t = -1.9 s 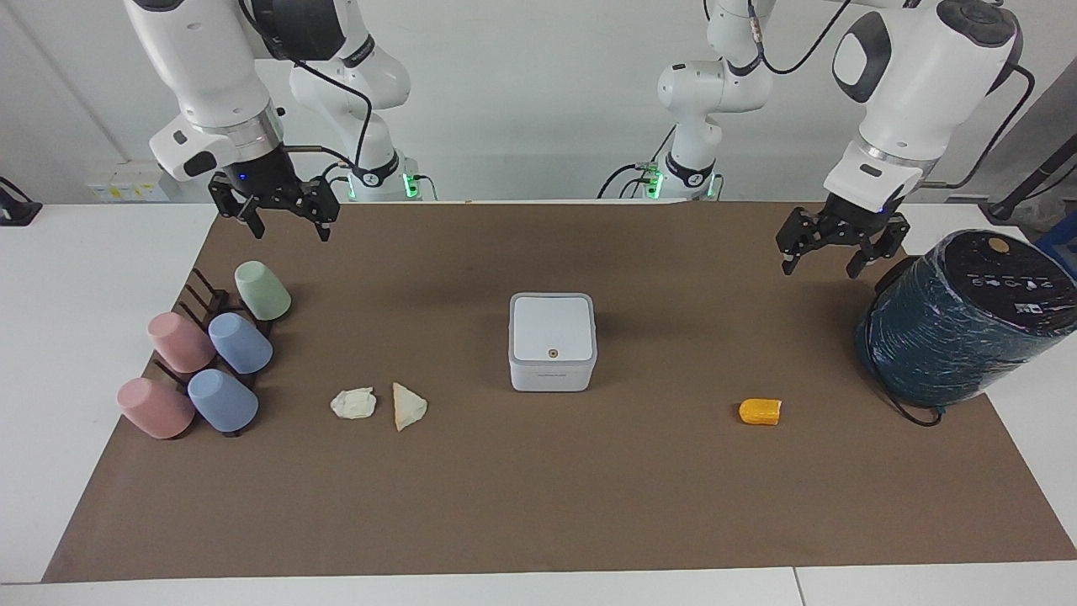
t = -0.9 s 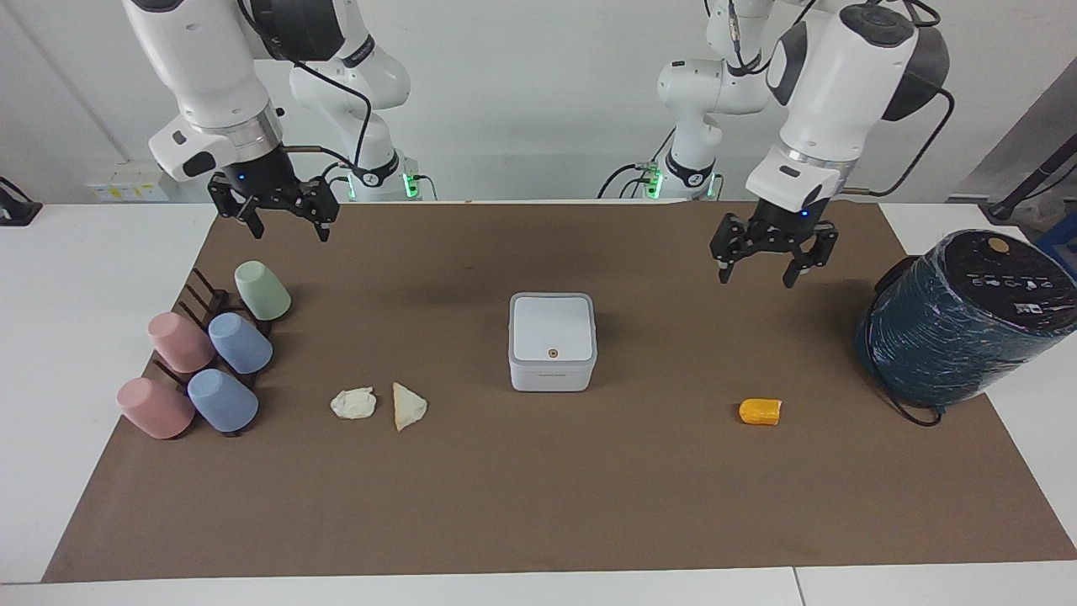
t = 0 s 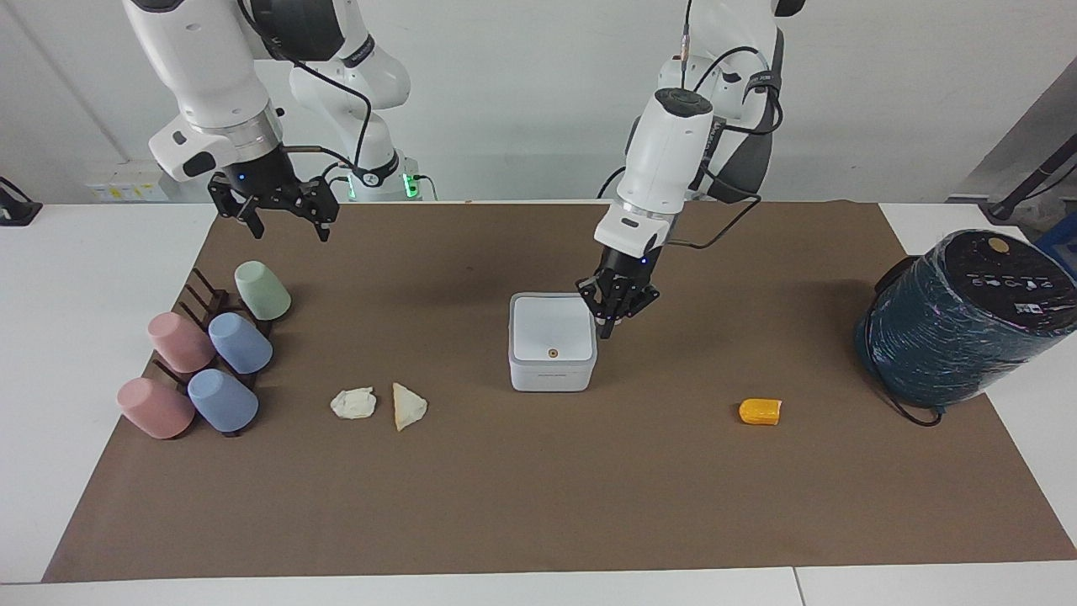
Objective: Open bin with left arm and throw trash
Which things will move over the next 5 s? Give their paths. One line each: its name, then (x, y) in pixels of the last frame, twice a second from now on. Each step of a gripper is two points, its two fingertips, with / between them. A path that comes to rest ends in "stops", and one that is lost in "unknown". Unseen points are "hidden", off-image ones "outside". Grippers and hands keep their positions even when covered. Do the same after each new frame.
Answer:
white bin lid: (552, 327) (552, 327) (552, 327) (552, 322) (552, 289) stops
crumpled white scrap: (353, 402) (353, 402) (353, 402) (353, 402) (347, 402) (378, 379) (457, 354) (517, 333) (533, 334) stops
robot's left gripper: (601, 336)/(603, 336) (570, 340)/(572, 340) (550, 351)/(552, 351) (549, 348)/(551, 348) (618, 344)/(632, 343) (706, 370)/(752, 369) (732, 388)/(785, 390) (743, 409)/(796, 413) stops
robot's right gripper: (262, 234)/(323, 237) (260, 257)/(321, 259) (290, 351)/(344, 353) (321, 400)/(369, 400) (342, 401)/(359, 401) (381, 378)/(387, 378) (459, 355)/(464, 354) (517, 335)/(523, 334) (524, 336)/(547, 334) (516, 331)/(561, 326) (434, 374)/(481, 372)

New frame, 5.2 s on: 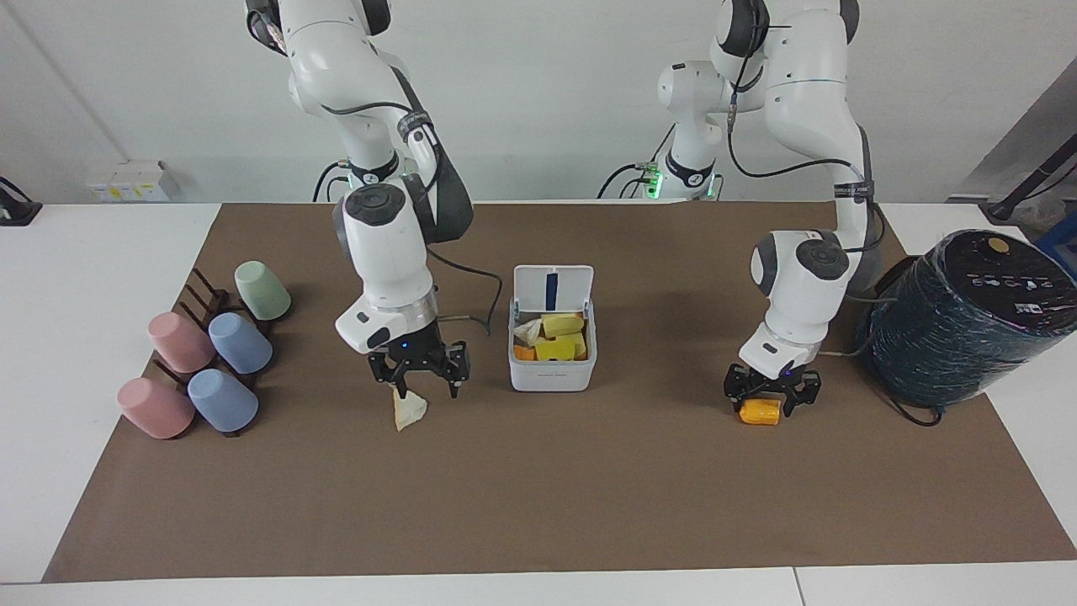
triangular cream scrap: (407, 406) (407, 409) (406, 411) (410, 406) (409, 402) (406, 386) (425, 363) (499, 335) (543, 326) (548, 334) (549, 338)
orange scrap: (761, 411) (762, 411) (756, 406) (648, 356) (567, 321) (562, 348) (538, 348) stops
robot's left gripper: (739, 410)/(788, 414) (745, 413)/(780, 416) (736, 408)/(774, 410) (628, 357)/(667, 356) (548, 322)/(584, 321) (530, 314)/(580, 313) (578, 322)/(631, 317) (729, 294)/(789, 294) (780, 260)/(843, 264) (771, 276)/(833, 281) (770, 276)/(831, 279)
robot's right gripper: (406, 395)/(453, 394) (388, 429)/(432, 428) (384, 428)/(421, 428) (409, 425)/(415, 426) (407, 423)/(412, 423) (397, 409)/(403, 409) (414, 384)/(420, 384) (497, 354)/(503, 354) (546, 340)/(552, 339) (522, 339)/(566, 338) (462, 342)/(515, 345)

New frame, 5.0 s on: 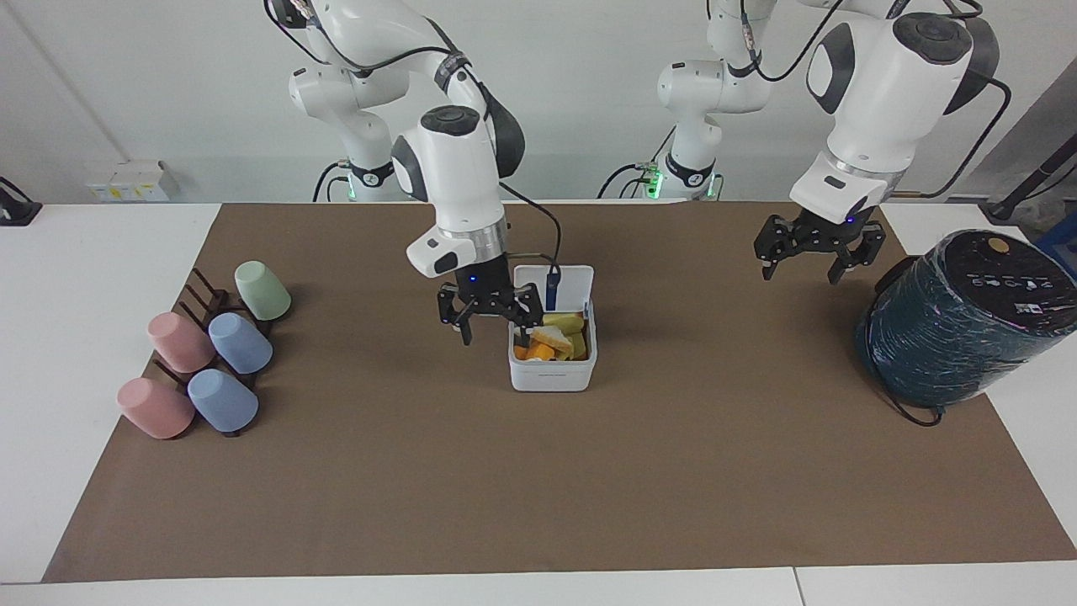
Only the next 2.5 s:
robot's right gripper: (470, 343)/(524, 345) (343, 312)/(399, 321) (264, 276)/(325, 284) (262, 246)/(321, 254) (275, 244)/(335, 250) (282, 242)/(341, 247)

